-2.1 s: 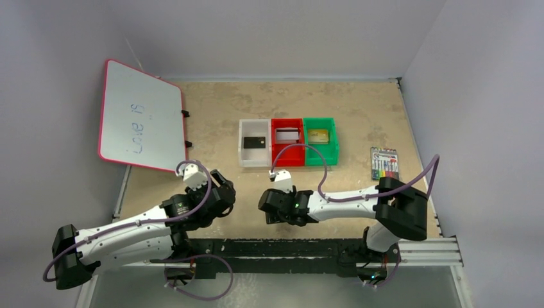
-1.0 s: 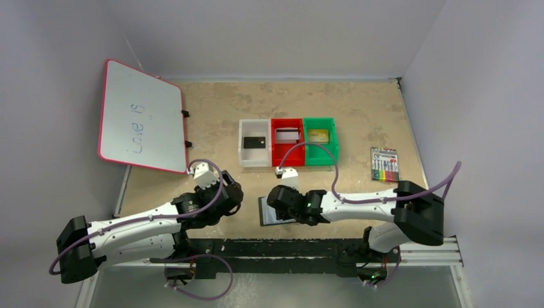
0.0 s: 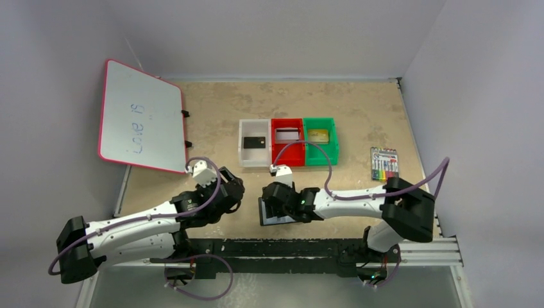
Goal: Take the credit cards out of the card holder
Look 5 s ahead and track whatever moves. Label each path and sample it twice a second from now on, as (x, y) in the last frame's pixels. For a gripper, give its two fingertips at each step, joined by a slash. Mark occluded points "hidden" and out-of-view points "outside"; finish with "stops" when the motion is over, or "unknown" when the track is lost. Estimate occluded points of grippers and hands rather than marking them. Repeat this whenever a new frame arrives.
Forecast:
robot's left gripper: (228, 189)/(240, 180) (224, 191)/(236, 183) (233, 194)/(246, 187) (245, 192)/(258, 186) (272, 196)/(284, 192) (285, 196)/(295, 192) (301, 193)/(311, 190) (297, 187)/(307, 184) (262, 197)/(274, 194) (267, 203)/(278, 202) (269, 205)/(277, 204)
robot's right gripper: (265, 209)/(280, 206) (267, 209)/(276, 207) (271, 207)/(271, 207) (282, 199)/(282, 199) (284, 198)/(284, 198) (291, 197)/(297, 199) (315, 187)/(321, 191) (311, 187)/(317, 189) (288, 203)/(292, 203) (287, 199)/(290, 200) (286, 204)/(288, 205)

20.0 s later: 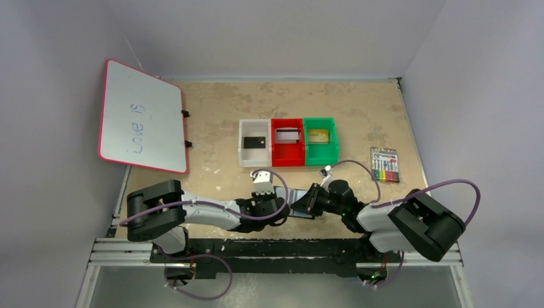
black card holder: (293, 203) (292, 201) (297, 204) (292, 205) (281, 205) stops
robot's left gripper: (280, 205)/(280, 205) (287, 209)/(289, 209) (288, 208)/(290, 208) (274, 203)/(278, 203) (262, 196)/(269, 194) (270, 196)/(273, 195) (276, 195)/(276, 195) (273, 196)/(273, 196) (270, 201)/(271, 201) stops
robot's right gripper: (290, 206)/(291, 207) (291, 205)/(291, 205) (295, 208)/(295, 208) (294, 211)/(294, 211) (280, 210)/(280, 210) (276, 208)/(276, 208) (280, 209)/(280, 209) (283, 208)/(283, 208) (283, 207)/(283, 207) (287, 204)/(287, 204) (289, 205)/(289, 205)

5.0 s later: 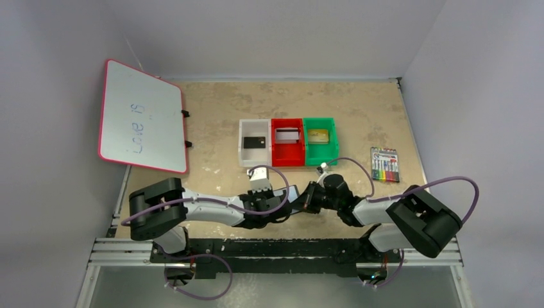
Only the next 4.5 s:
silver card with black stripe: (283, 201) (284, 200) (292, 188) (301, 177) (301, 149) hidden hidden hidden hidden hidden
robot's left gripper: (270, 200)/(270, 200) (271, 201)/(271, 201) (270, 201)/(270, 201) (269, 201)/(269, 201) (259, 186)/(268, 185) (234, 187)/(250, 182) (226, 191)/(242, 185) stops
robot's right gripper: (289, 205)/(289, 205) (287, 204)/(287, 204) (287, 199)/(287, 199) (303, 187)/(303, 187) (313, 158)/(313, 158) (299, 140)/(299, 140) (289, 135)/(289, 135) (289, 129)/(289, 129) stops

